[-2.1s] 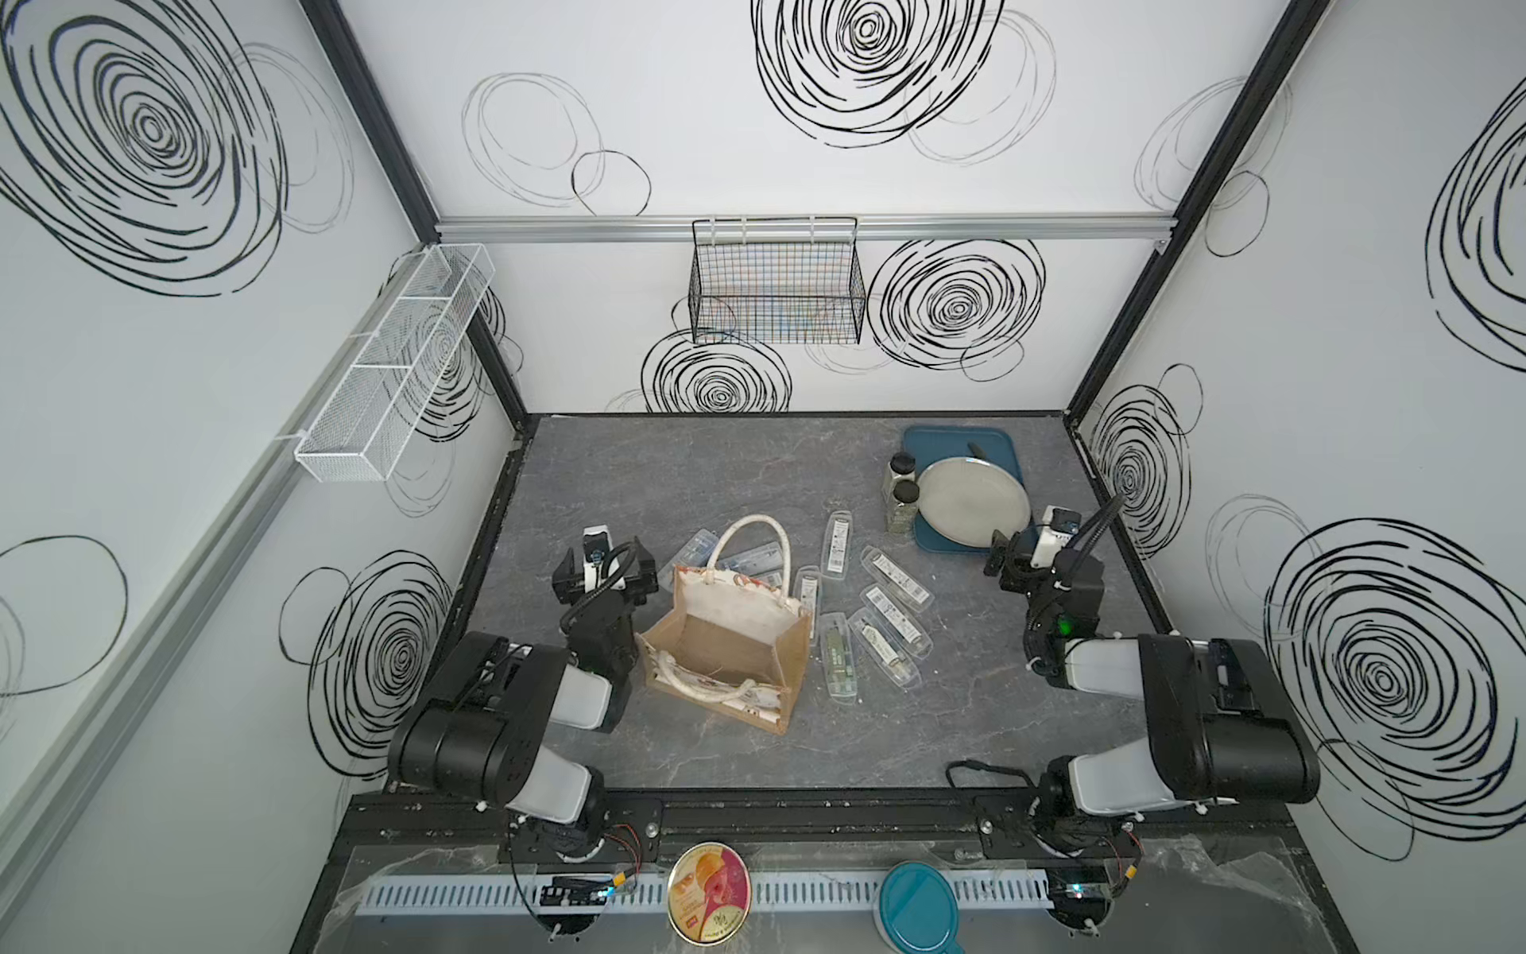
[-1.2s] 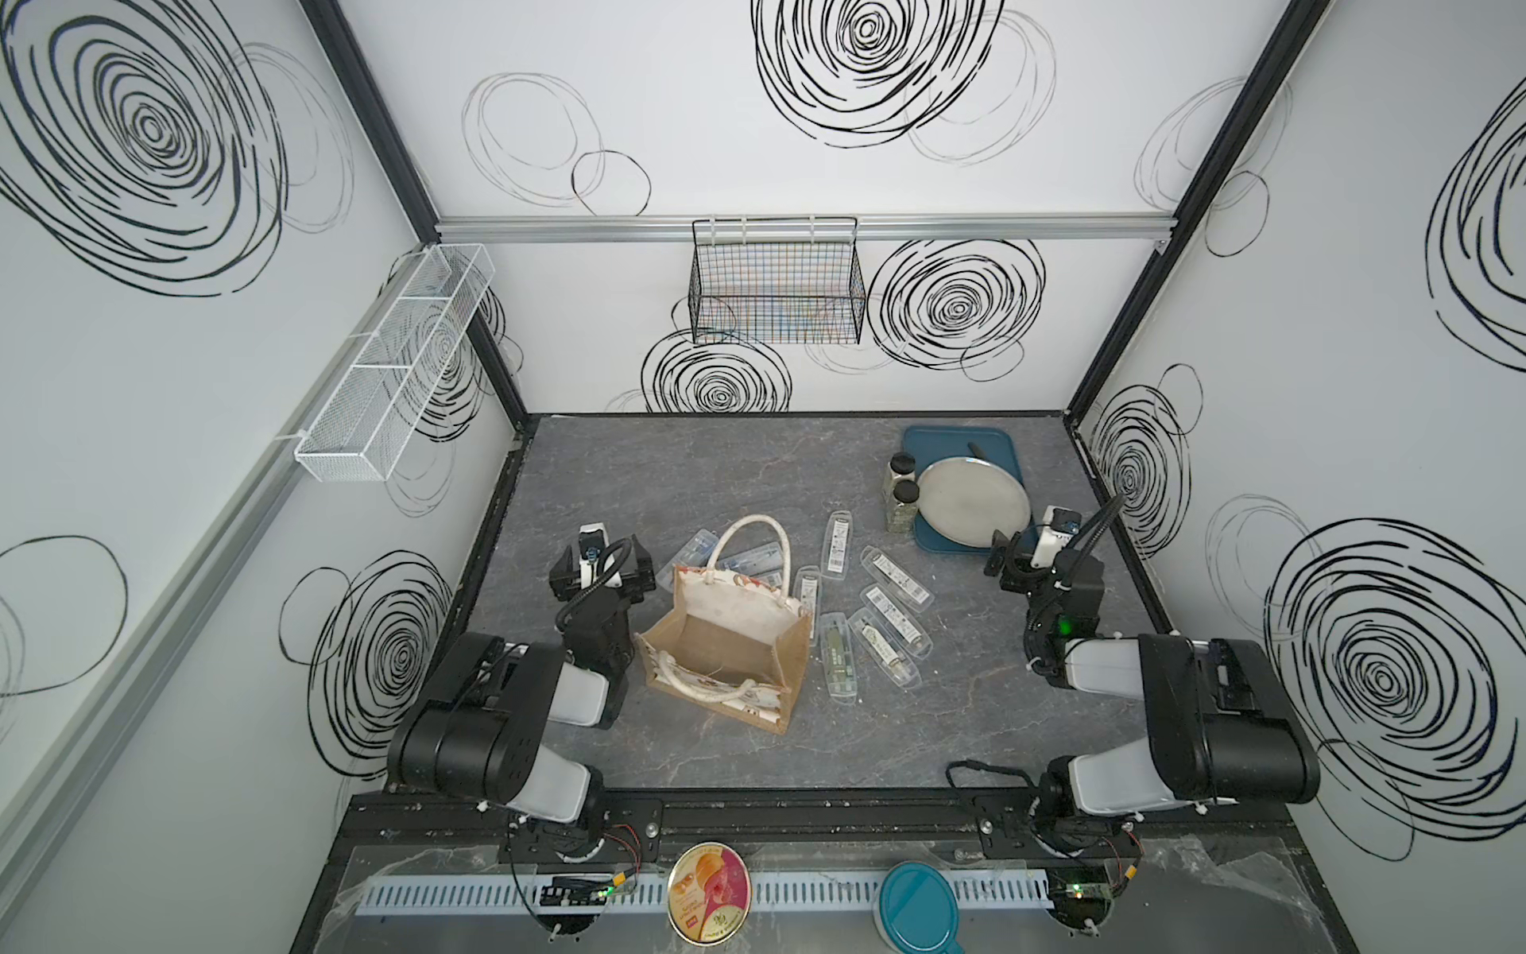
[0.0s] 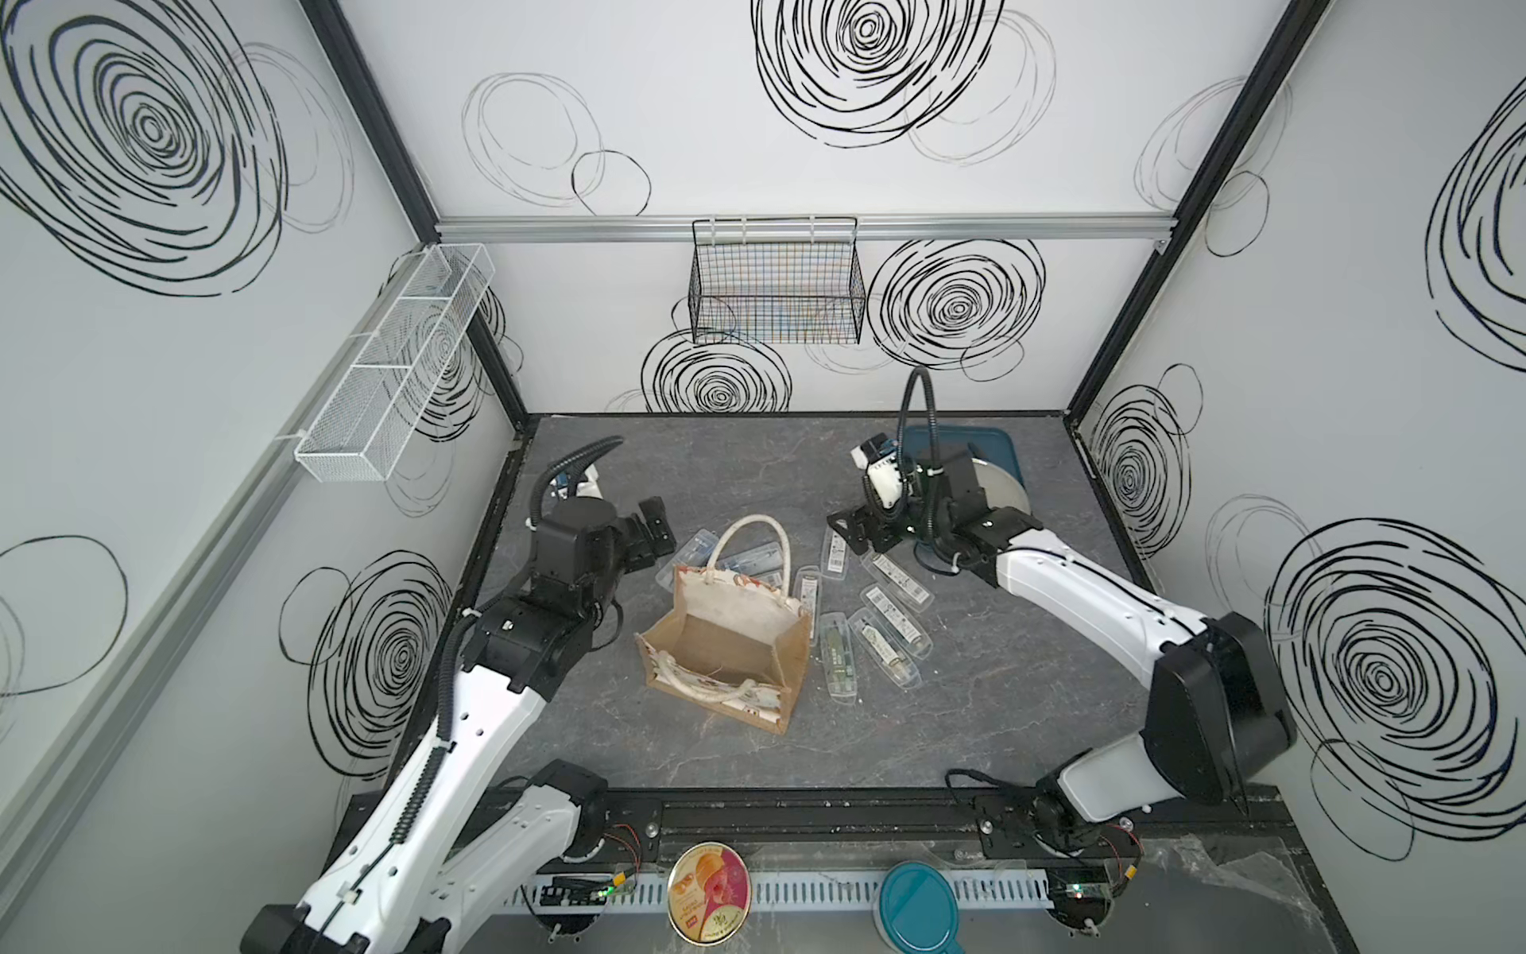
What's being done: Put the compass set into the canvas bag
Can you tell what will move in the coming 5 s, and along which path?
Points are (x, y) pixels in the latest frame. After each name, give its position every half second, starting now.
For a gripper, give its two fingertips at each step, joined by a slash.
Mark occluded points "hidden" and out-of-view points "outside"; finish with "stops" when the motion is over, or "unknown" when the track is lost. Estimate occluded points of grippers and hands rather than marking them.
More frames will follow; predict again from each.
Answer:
canvas bag: (725, 644) (728, 645) (731, 646) (732, 635) (722, 603) (721, 577) stops
left gripper: (610, 510)/(658, 501) (646, 570)/(679, 572) (666, 628)/(687, 640) (666, 608)/(677, 617) (657, 558)/(665, 566) (660, 525)/(668, 540) (658, 520)/(670, 556) (666, 546)/(680, 588) (658, 572)/(674, 611) stops
right gripper: (830, 520)/(861, 546) (812, 536)/(844, 560) (823, 544)/(852, 564) (857, 540)/(886, 558) (876, 545)/(905, 560) (888, 562)/(919, 570) (892, 572)/(923, 577) (896, 578)/(925, 579) stops

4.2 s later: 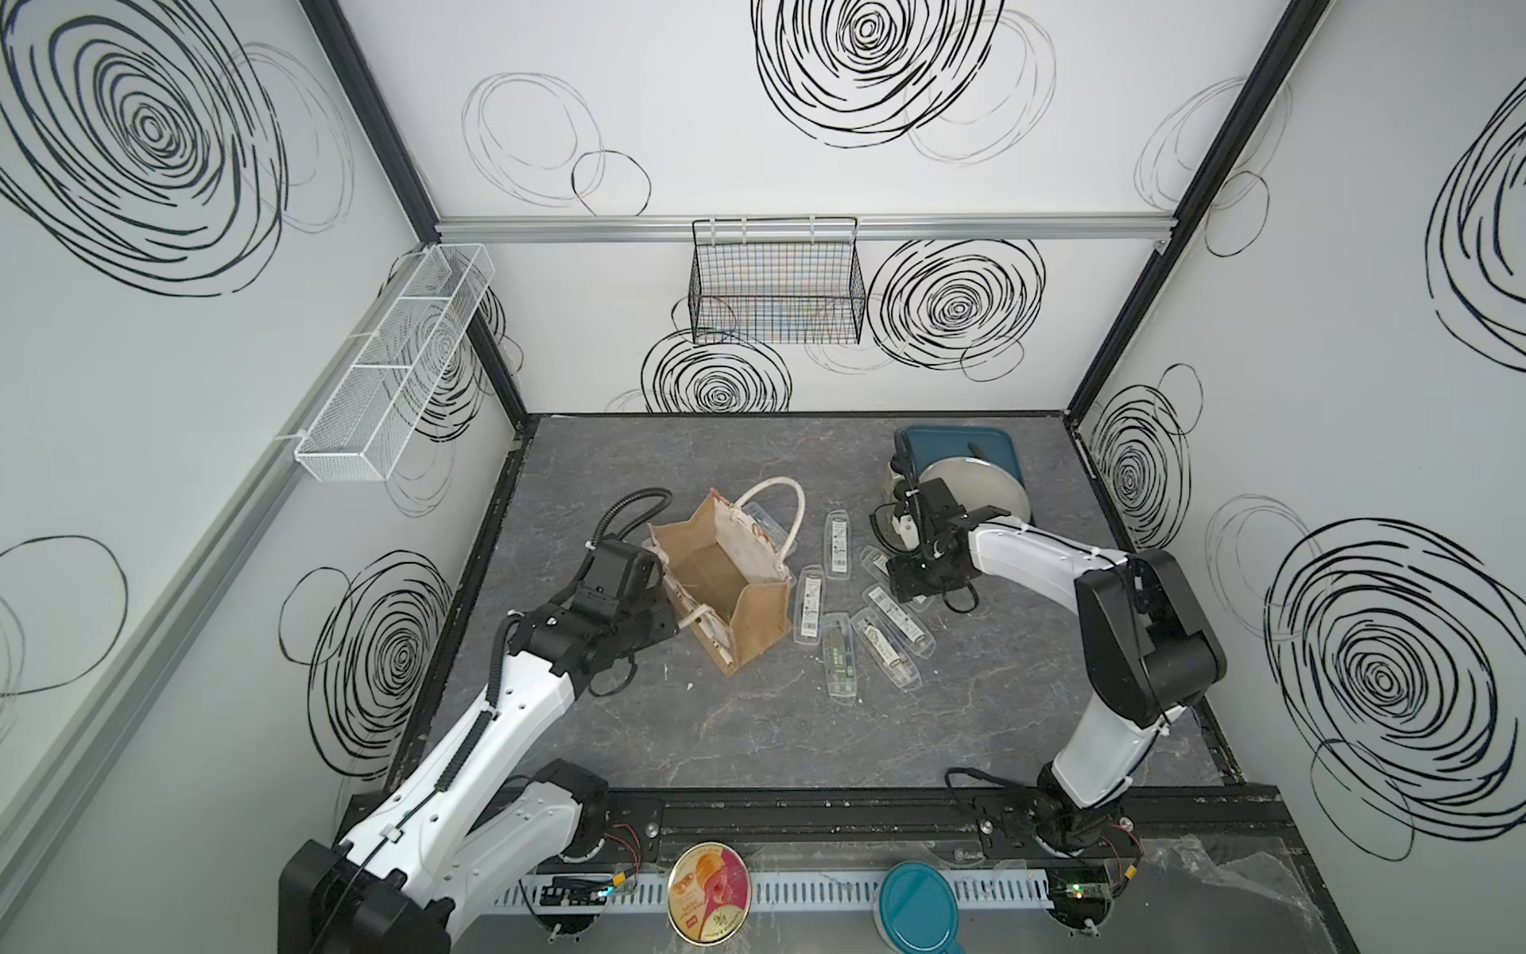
clear compass set case: (899, 577) (902, 575) (904, 574) (907, 572) (910, 569) (911, 568) (911, 568) (909, 569) (908, 567) (903, 537) (857, 485)
left gripper: (653, 582)/(670, 620) (656, 573)/(671, 611) (658, 563)/(672, 601) (661, 556)/(673, 594) (664, 556)/(678, 594) (663, 556)/(678, 594) (660, 556)/(675, 594) (647, 554)/(660, 594) (633, 552)/(645, 592) (611, 547)/(628, 589) (598, 541)/(621, 583)
right gripper: (889, 591)/(920, 582) (889, 590)/(922, 581) (889, 588)/(924, 580) (891, 586)/(925, 579) (897, 583)/(927, 576) (899, 582)/(928, 575) (899, 582)/(928, 575) (898, 583)/(926, 576) (897, 581)/(925, 574) (892, 552)/(921, 545) (850, 507)/(877, 498)

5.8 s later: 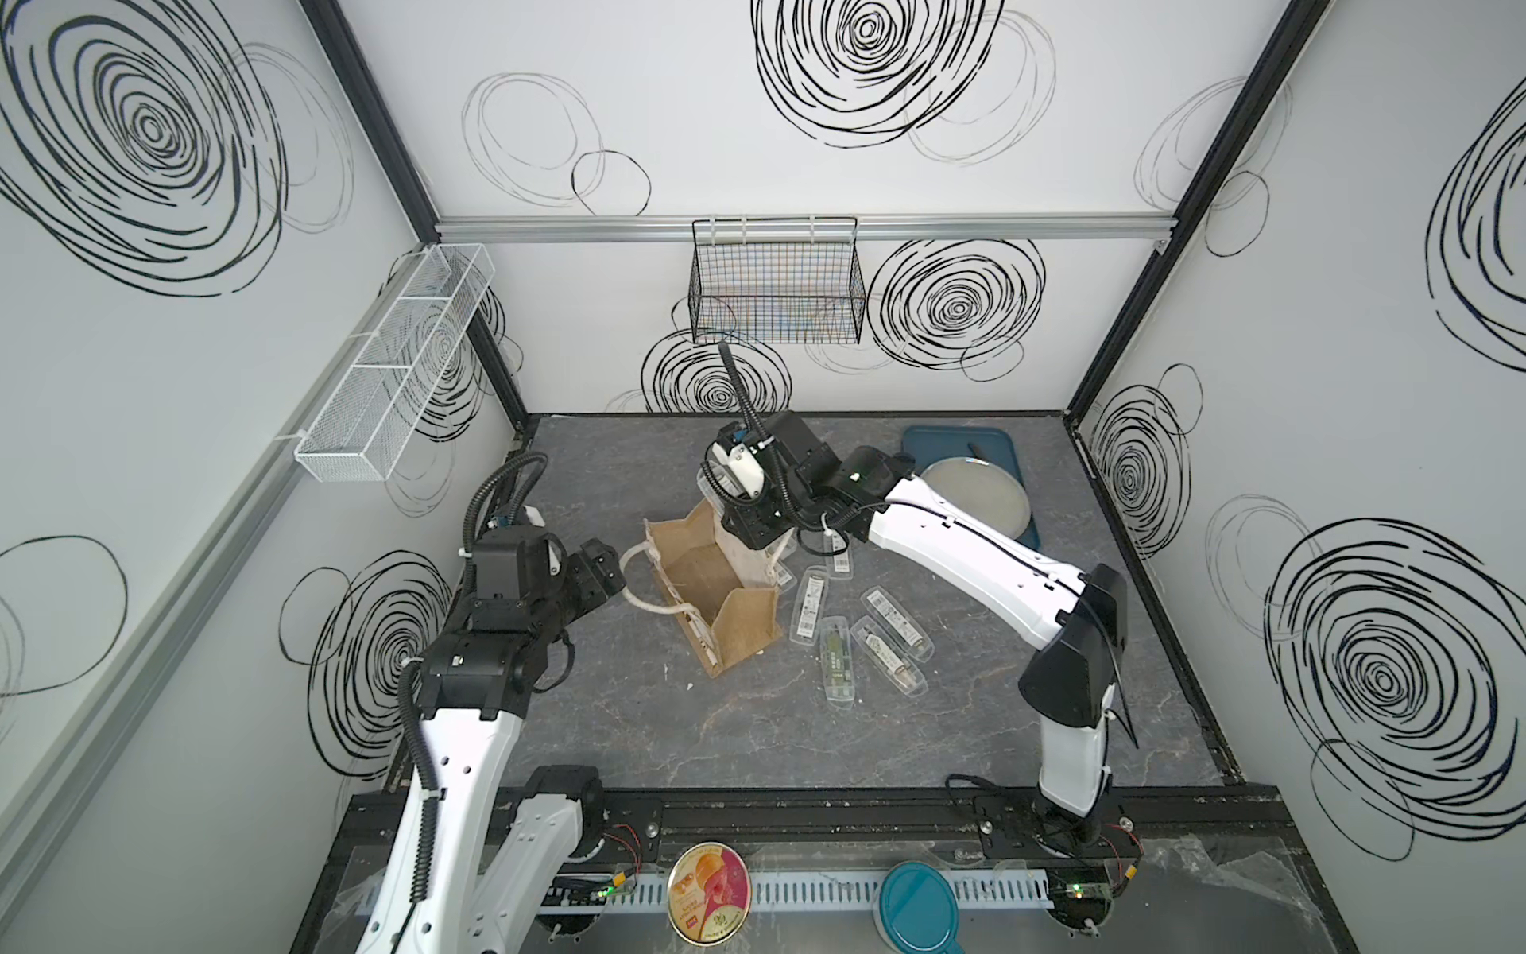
clear compass set case: (722, 503) (716, 535) (711, 563) (716, 575) (720, 587) stops
clear compass set case: (899, 622) (899, 622) (899, 622) (899, 622) (899, 622) (899, 622) (899, 622) (900, 622) (903, 622) (907, 604) (861, 511)
left gripper: (598, 541)/(622, 582) (601, 547)/(625, 587) (604, 551)/(627, 591) (607, 551)/(630, 591) (610, 551)/(632, 591) (626, 547)/(644, 590) (644, 549)/(658, 591) (652, 547)/(667, 590) (657, 543)/(671, 586) (648, 535)/(663, 580) (632, 525)/(651, 568)
right gripper: (722, 525)/(746, 513) (712, 551)/(736, 541) (703, 572)/(728, 562) (702, 571)/(731, 560) (701, 570)/(734, 558) (785, 555)/(819, 543) (903, 616)/(939, 603) (894, 632)/(926, 618) (892, 630)/(922, 620) (896, 613)/(924, 603) (853, 532)/(881, 522)

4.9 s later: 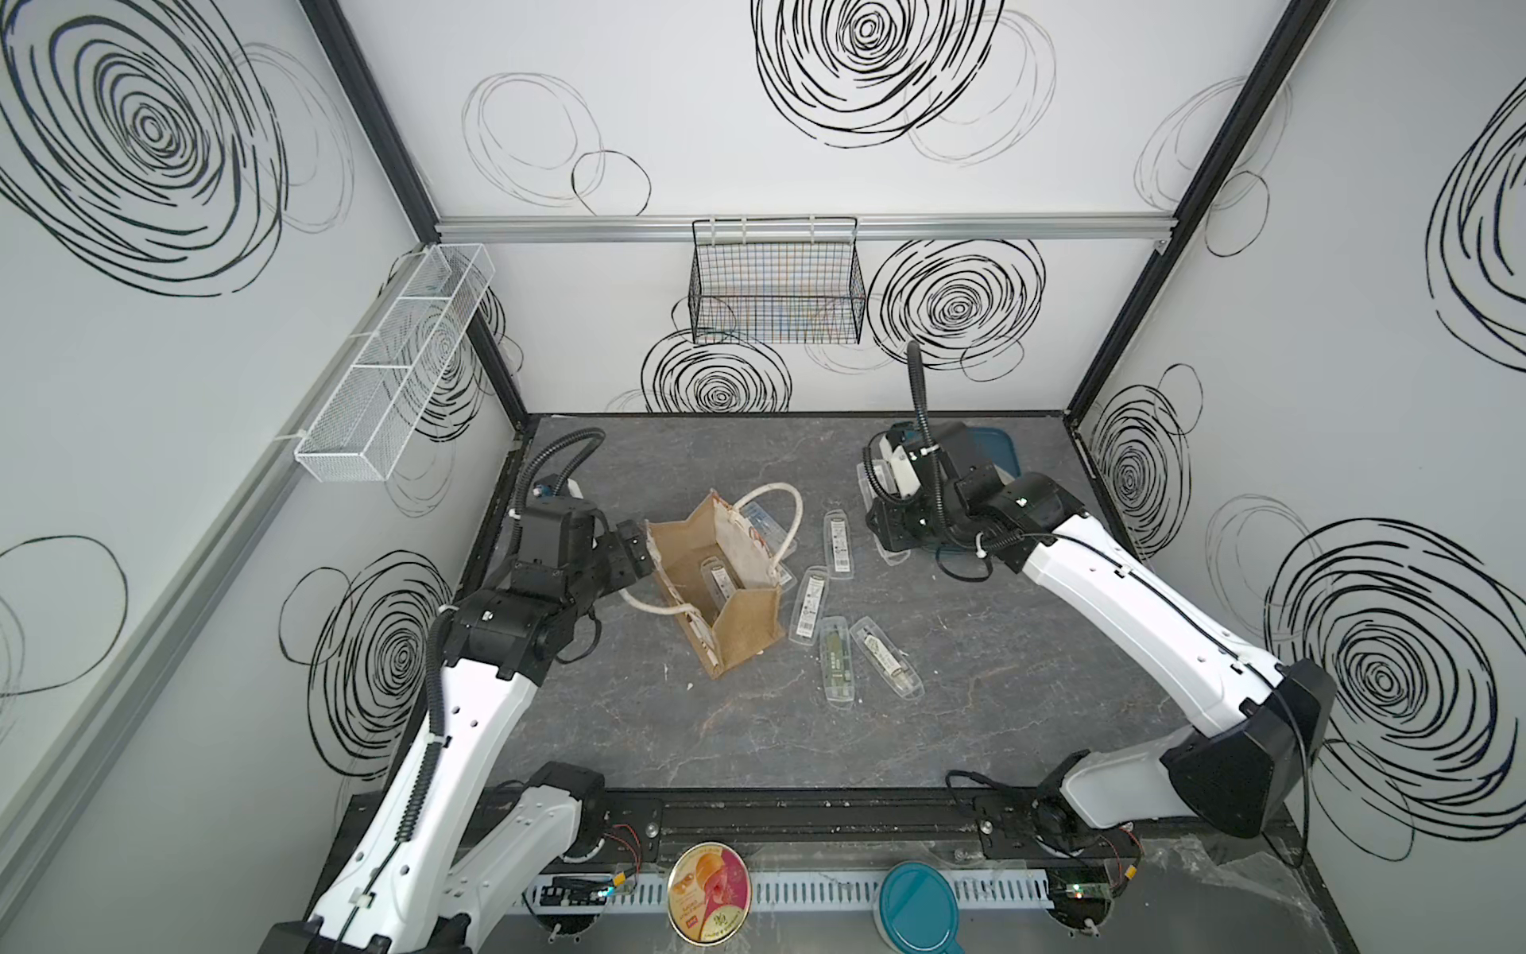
clear compass set case: (882, 513) (720, 496) (715, 561) (720, 573) stops
right gripper: (873, 532)/(901, 522) (722, 529)/(749, 518) (710, 575)/(736, 563) (711, 581)/(744, 569) (757, 540)/(790, 528) (897, 593)/(933, 583) (872, 645)/(905, 634) (867, 654)/(896, 646) (870, 656)/(899, 649) (874, 648)/(903, 641) (872, 623)/(902, 614)

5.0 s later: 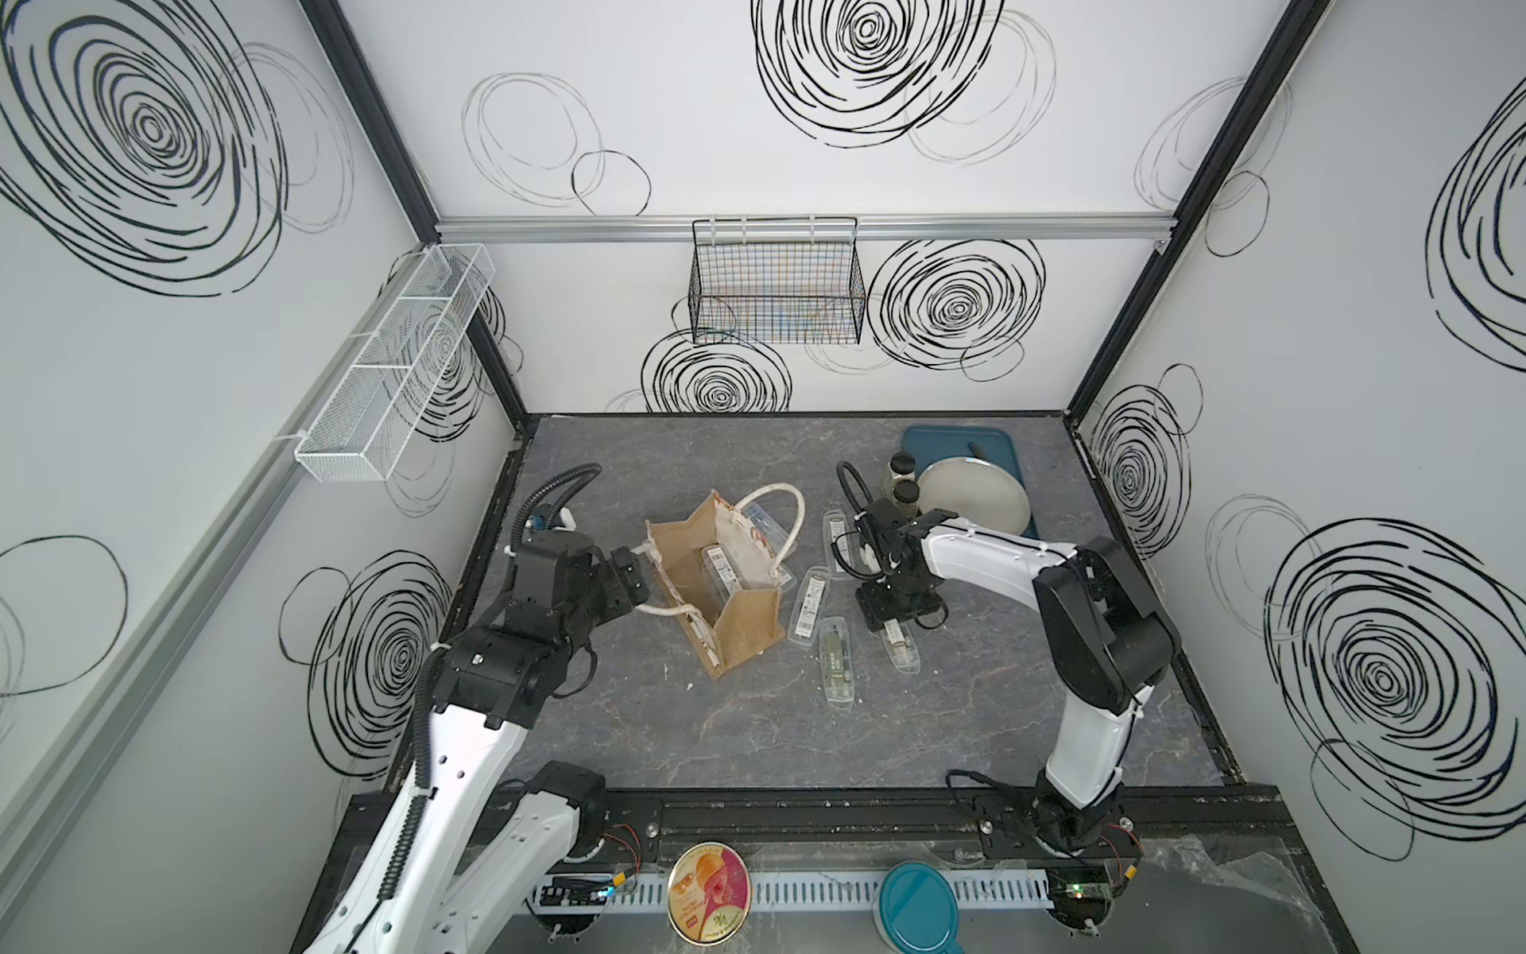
clear compass set case: (892, 627) (904, 622) (918, 606) (834, 510) (708, 530) (718, 575) stops
right gripper: (870, 622)/(901, 613) (889, 637)/(918, 630) (906, 618)/(935, 611) (827, 533)/(854, 524) (707, 554)/(731, 542) (715, 581)/(742, 568) (754, 556)/(787, 543) (845, 556)/(878, 550) (836, 558)/(869, 553) (826, 554)/(858, 549) (829, 549)/(858, 544)

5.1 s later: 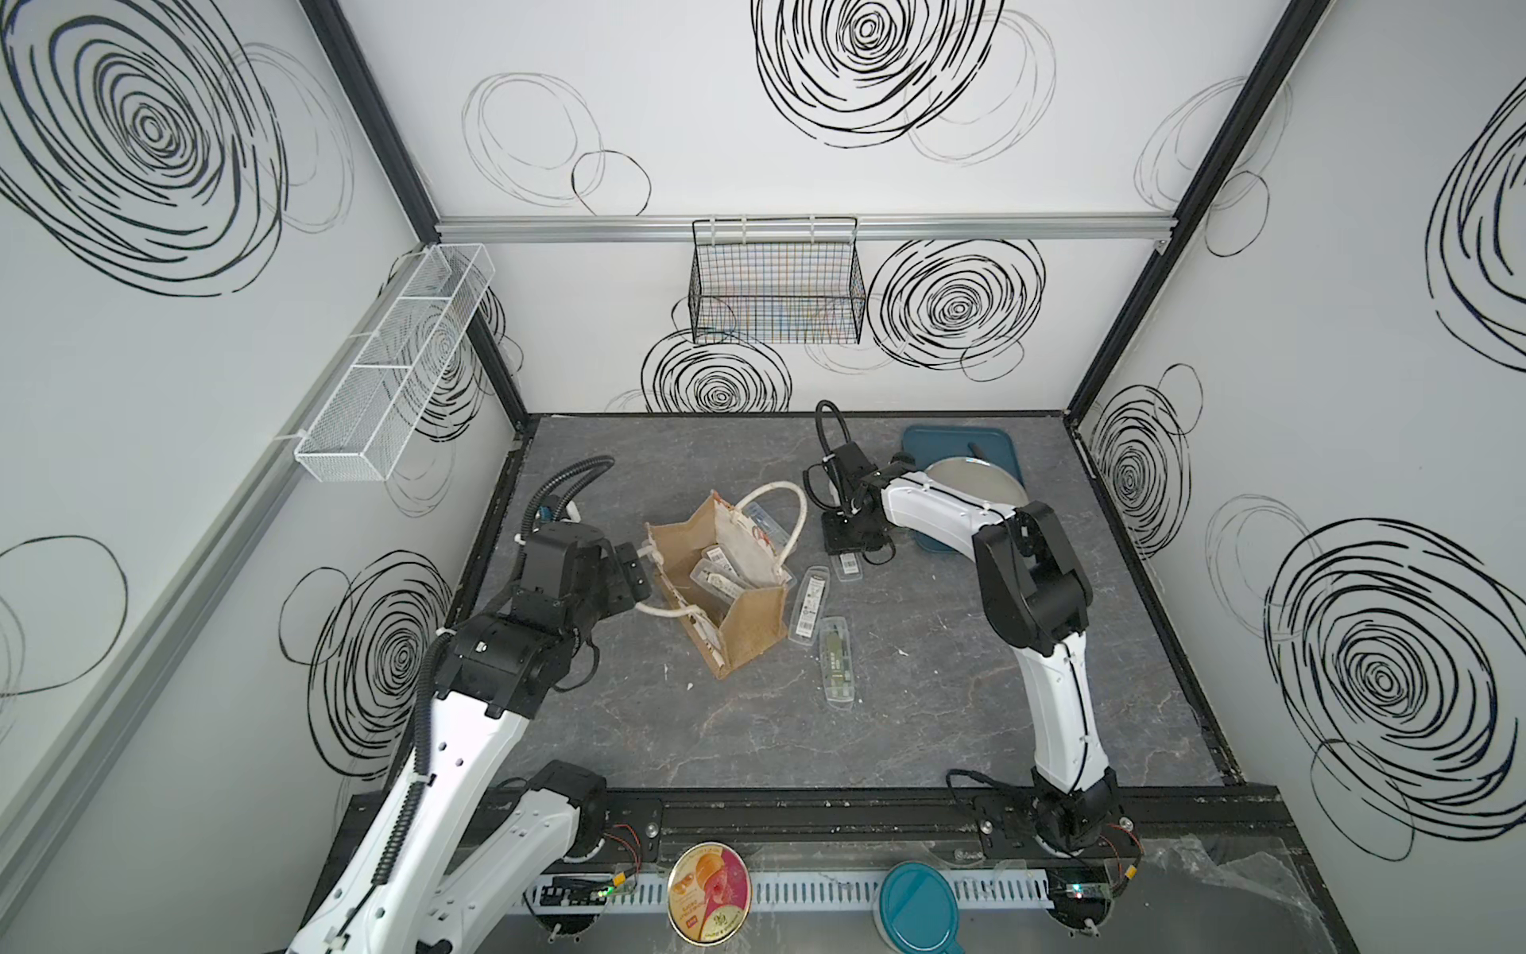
clear compass set case: (844, 544) (866, 532) (794, 477) (701, 531) (701, 575) (699, 591) stops
right gripper: (830, 549)/(858, 544) (851, 537)/(880, 532) (789, 503)/(815, 494) (701, 556)/(726, 544) (702, 576)/(729, 564) (741, 583)/(775, 570) (856, 620)/(892, 613) (839, 660)/(875, 653) (819, 658)/(853, 651) (824, 648)/(856, 641) (837, 639)/(868, 632)

